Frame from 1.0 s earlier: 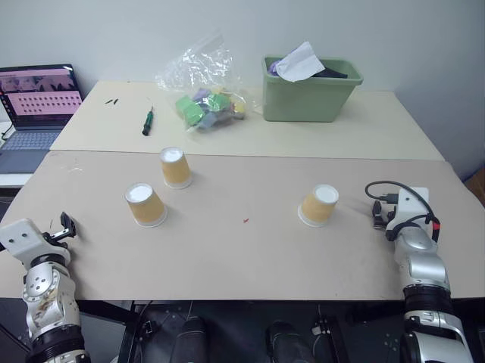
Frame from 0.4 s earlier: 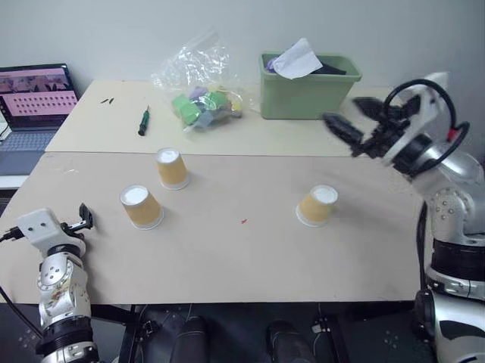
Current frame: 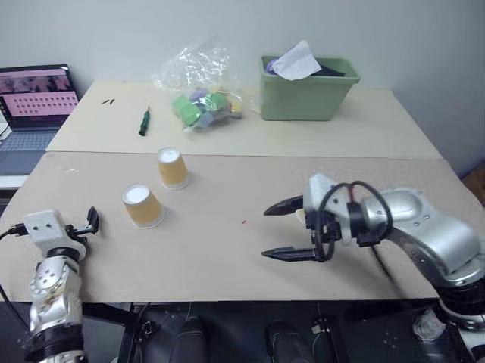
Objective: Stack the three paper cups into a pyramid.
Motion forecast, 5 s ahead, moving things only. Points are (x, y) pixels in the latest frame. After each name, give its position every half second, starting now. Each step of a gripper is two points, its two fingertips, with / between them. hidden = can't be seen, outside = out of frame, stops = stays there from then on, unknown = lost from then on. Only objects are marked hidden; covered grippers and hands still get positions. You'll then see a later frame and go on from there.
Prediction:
tan paper cup: (145, 206) (145, 206) (152, 203) (150, 197) (155, 197) (202, 180) (264, 203) (259, 203) (262, 203) stops
tan paper cup: (175, 168) (175, 168) (175, 168) (175, 168) (175, 168) (175, 168) (175, 168) (175, 168) (179, 167) (182, 163) (186, 161)
left gripper: (92, 206)/(58, 213) (137, 247)/(108, 228) (162, 205)/(135, 184) (161, 197)/(133, 179) (164, 189)/(143, 177) (210, 172)/(190, 157) (275, 198)/(261, 179) (256, 173)/(235, 145) (198, 172)/(168, 168) (184, 162)/(152, 162) (193, 156)/(164, 153)
right gripper: (261, 253)/(264, 214) (254, 244)/(260, 209) (255, 243)/(262, 208) (257, 238)/(265, 203) (258, 235)/(268, 202) (258, 230)/(269, 197) (271, 214)/(286, 184) (270, 213)/(286, 184) (269, 217)/(284, 189) stops

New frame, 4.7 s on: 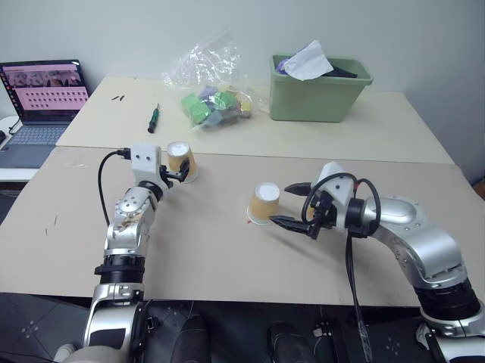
tan paper cup: (263, 203) (263, 203) (263, 203) (268, 203) (276, 202) stops
tan paper cup: (183, 162) (188, 160) (193, 159) (233, 201) (247, 208) stops
tan paper cup: (324, 206) (324, 206) (324, 206) (322, 206) (322, 206) (320, 206) (314, 200) (313, 196) (311, 190) (309, 164) (291, 150)
left gripper: (188, 157)/(158, 156) (196, 155)/(169, 150) (205, 153)/(180, 145) (244, 199)/(225, 182) (254, 205)/(237, 182) (246, 178)/(227, 151) (245, 162)/(222, 139) (246, 163)/(223, 140) (237, 178)/(215, 155) (229, 192)/(207, 170) (227, 199)/(204, 176)
right gripper: (268, 218)/(283, 189) (268, 219)/(283, 190) (268, 219)/(283, 191) (271, 218)/(287, 190) (299, 203)/(319, 178) (326, 213)/(349, 193) (312, 217)/(332, 200) (301, 195)/(325, 179) (299, 183)/(323, 169) (298, 157)/(319, 139) (281, 147)/(296, 121)

